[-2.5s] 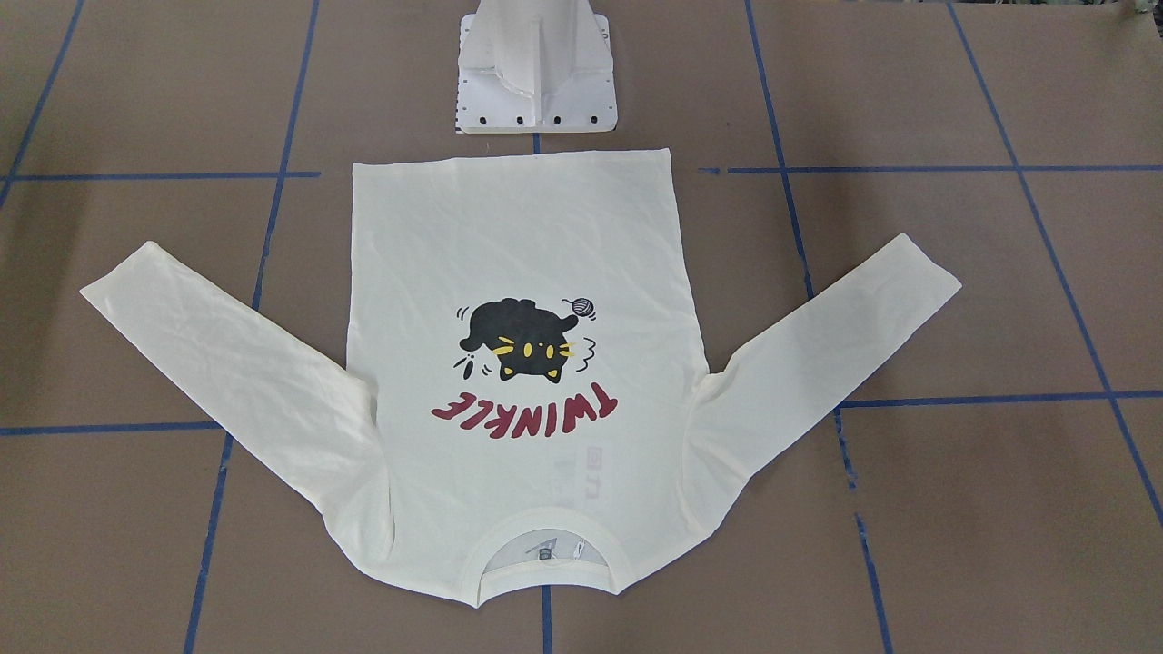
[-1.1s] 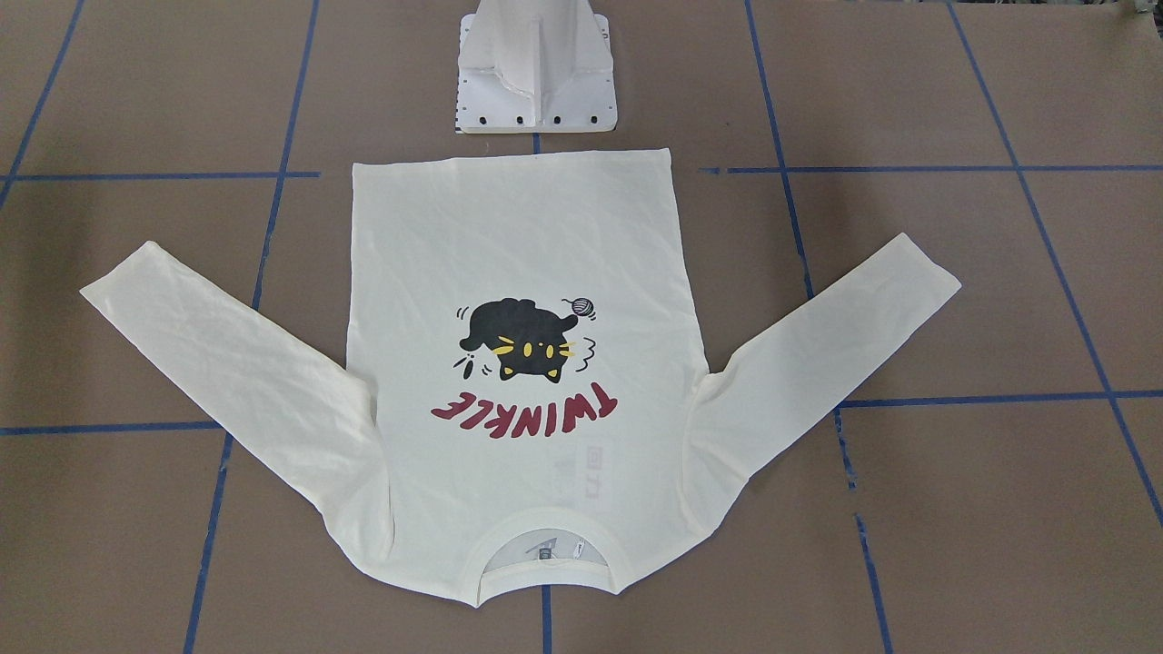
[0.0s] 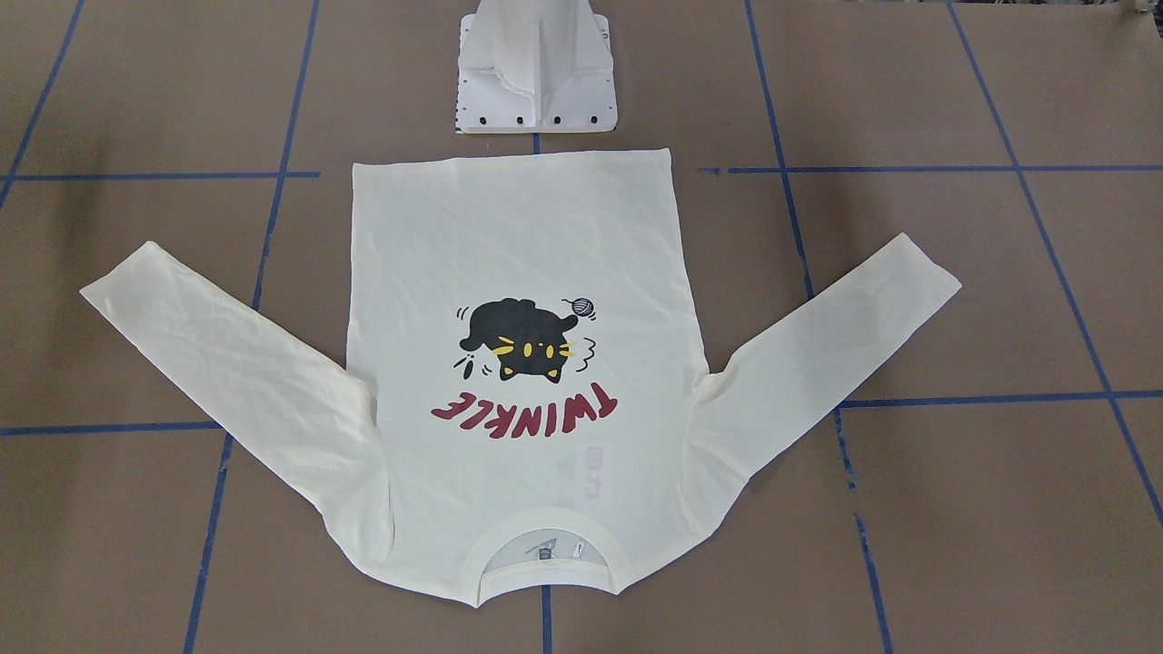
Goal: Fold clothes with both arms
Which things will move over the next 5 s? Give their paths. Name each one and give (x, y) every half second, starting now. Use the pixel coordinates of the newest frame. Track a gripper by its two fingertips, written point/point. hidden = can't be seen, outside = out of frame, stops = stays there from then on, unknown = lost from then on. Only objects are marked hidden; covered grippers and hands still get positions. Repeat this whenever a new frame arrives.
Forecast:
cream long-sleeve cat shirt: (527, 376) (527, 376) (527, 376) (527, 376) (527, 376) (527, 376) (528, 376) (533, 376) (551, 379) (561, 380) (564, 380)
robot's right gripper: outside (70, 278)/(13, 287) (100, 289)/(56, 294) (103, 293)/(64, 297) (108, 293)/(76, 297) (99, 296)/(98, 296) (120, 289)/(119, 289) (179, 307)/(178, 307) (331, 362)/(330, 362) (527, 392)/(526, 392) (637, 381)/(636, 381)

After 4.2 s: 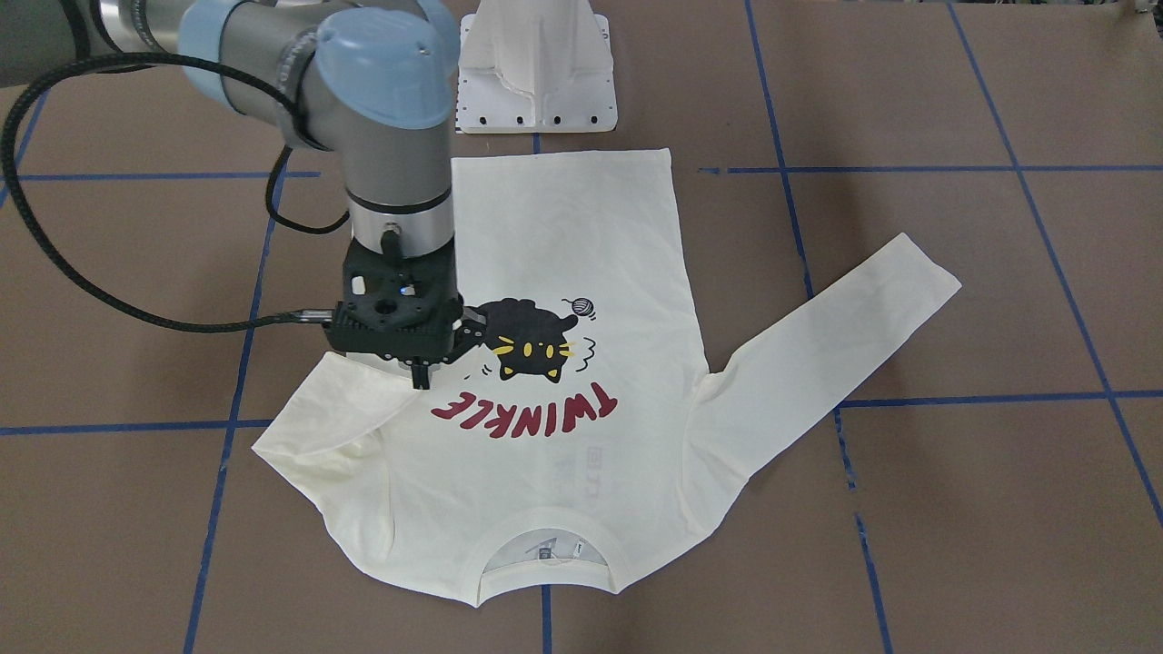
robot's left gripper: outside outside outside outside outside outside outside outside/(1109, 234) (1065, 257)/(999, 230) (986, 257)/(930, 231) (935, 250)/(887, 227)
robot's right gripper: (425, 383)/(424, 383) (593, 391)/(592, 391) (662, 377)/(661, 377) (701, 368)/(700, 368) (725, 368)/(690, 367) (726, 388)/(646, 382) (515, 417)/(425, 419) (232, 409)/(133, 433) (75, 356)/outside (44, 319)/outside (41, 312)/outside

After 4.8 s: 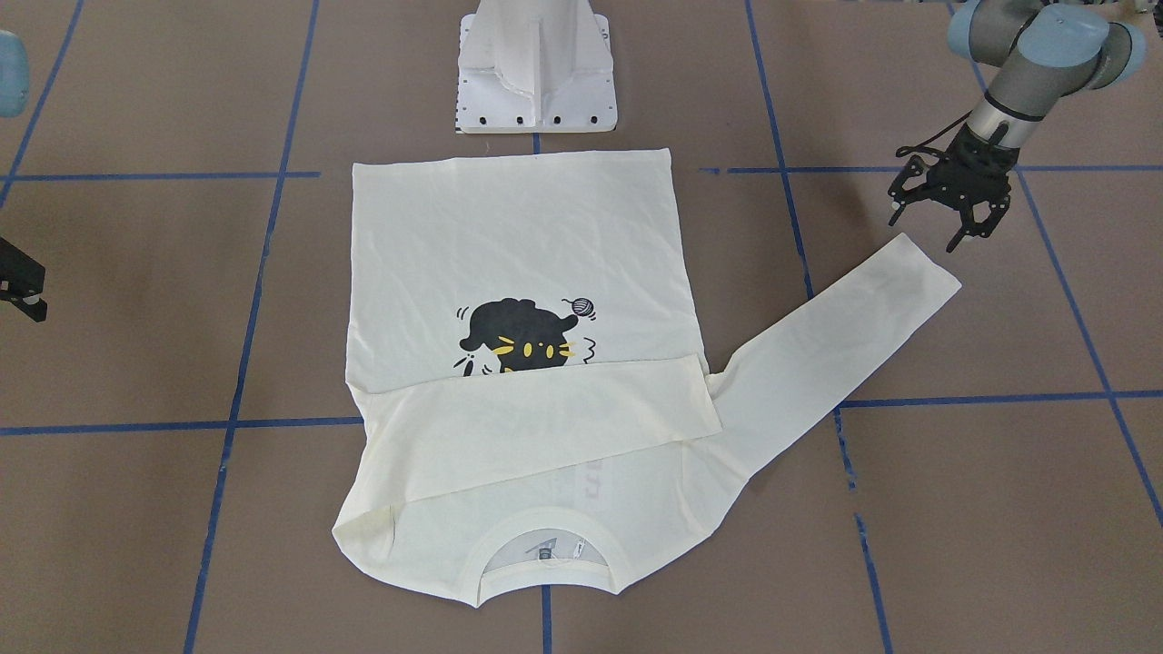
cream long-sleeve cat shirt: (569, 378) (569, 378) (569, 378) (569, 378) (569, 378) (569, 378) (569, 378) (564, 379) (558, 380) (551, 381) (543, 381)
robot's left gripper: (946, 251)/(894, 227) (931, 250)/(887, 229) (922, 249)/(893, 236) (921, 249)/(894, 236) (919, 249)/(894, 237) (909, 246)/(901, 242) (904, 247)/(904, 247) (910, 253)/(910, 253) (894, 297)/(893, 297) (815, 354)/(815, 354) (682, 411)/(682, 411)

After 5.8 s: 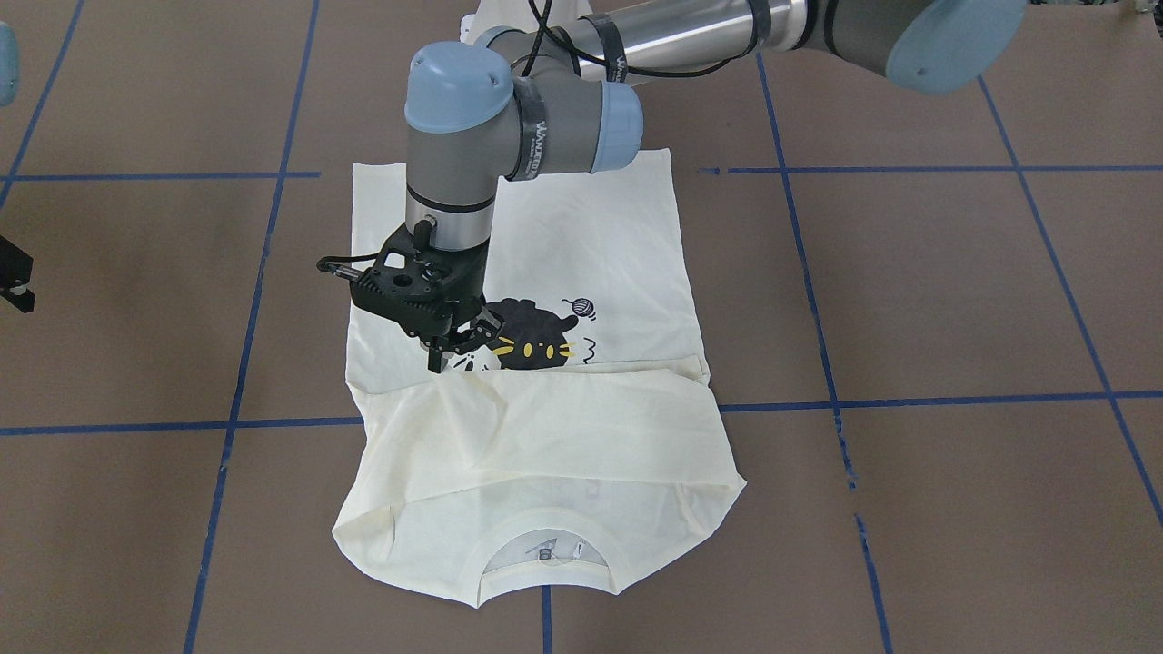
robot's left gripper: (439, 368)/(439, 367) (418, 351)/(418, 351) (410, 346)/(401, 341) (475, 386)/(407, 357) (660, 410)/(589, 375) (826, 411)/(753, 368) (863, 409)/(789, 364) stops
robot's right gripper: (29, 306)/outside (28, 306)/outside (30, 307)/outside (70, 315)/outside (245, 324)/(154, 351) (425, 358)/(348, 370) (504, 392)/(442, 394) (500, 398)/(452, 399) (490, 400)/(452, 400) (481, 404)/(450, 404) (475, 405)/(462, 406)

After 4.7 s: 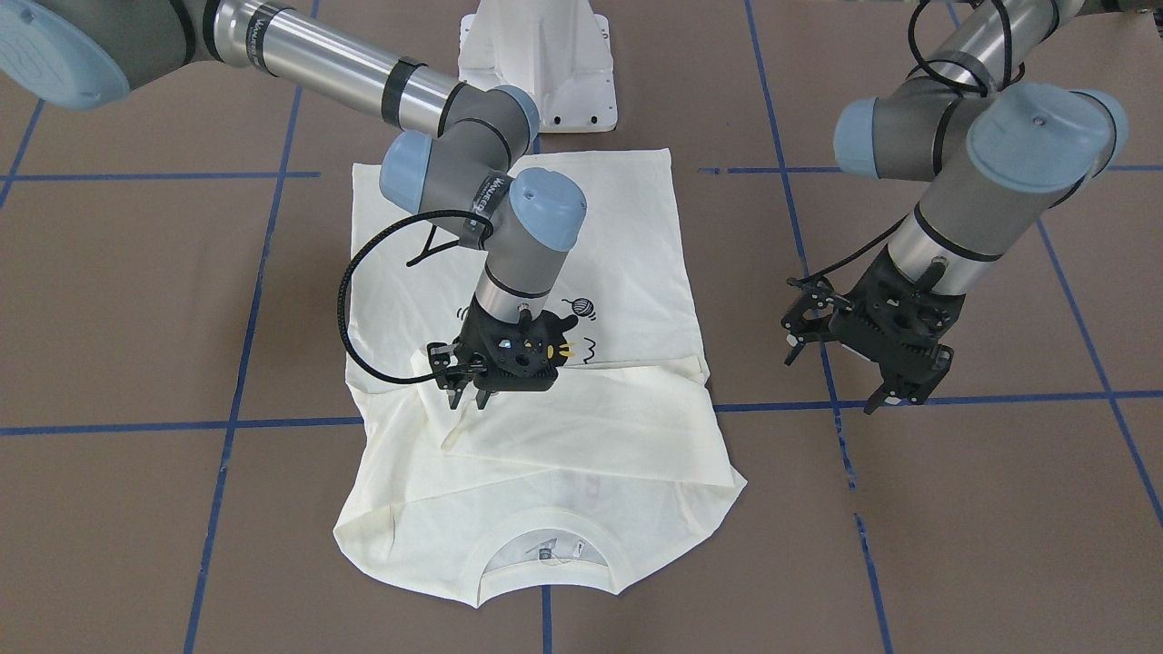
robot's left gripper: (864, 407)/(792, 362) (863, 406)/(791, 362) (864, 407)/(791, 362) (863, 406)/(790, 362) (857, 405)/(784, 361) (855, 405)/(782, 361) (854, 404)/(781, 361) (854, 404)/(781, 362) (847, 354)/(775, 325) (775, 238)/(714, 220) (693, 179)/(650, 172)
robot's right gripper: (479, 405)/(452, 405) (479, 407)/(467, 407) (489, 410)/(462, 411) (476, 412)/(467, 412) (449, 423)/(448, 423) (384, 430)/(384, 430) (355, 443)/(354, 443) (406, 438)/(366, 447) (432, 362)/(359, 369) (424, 235)/(361, 237) (437, 166)/(385, 167)

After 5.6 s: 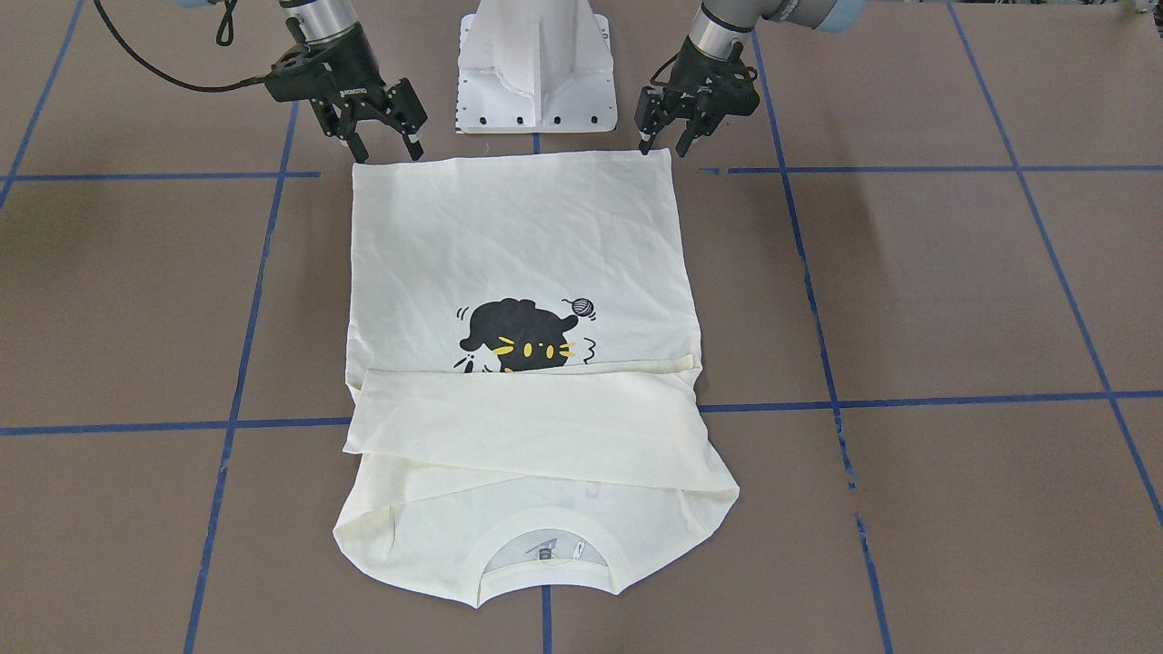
robot's left gripper: (677, 157)/(643, 154) (676, 158)/(646, 157) (670, 158)/(647, 157) (669, 159)/(650, 158) (670, 159)/(652, 159) (664, 159)/(657, 158) (660, 157)/(660, 157) (653, 152)/(653, 152) (657, 157)/(657, 157) stops
robot's right gripper: (418, 160)/(367, 163) (418, 159)/(367, 163) (419, 158)/(368, 162) (419, 158)/(368, 162) (420, 158)/(369, 161) (420, 158)/(369, 162) (419, 158)/(369, 161) (396, 162)/(350, 161) (374, 163)/(333, 159) (370, 166)/(340, 163) (369, 172)/(340, 168)

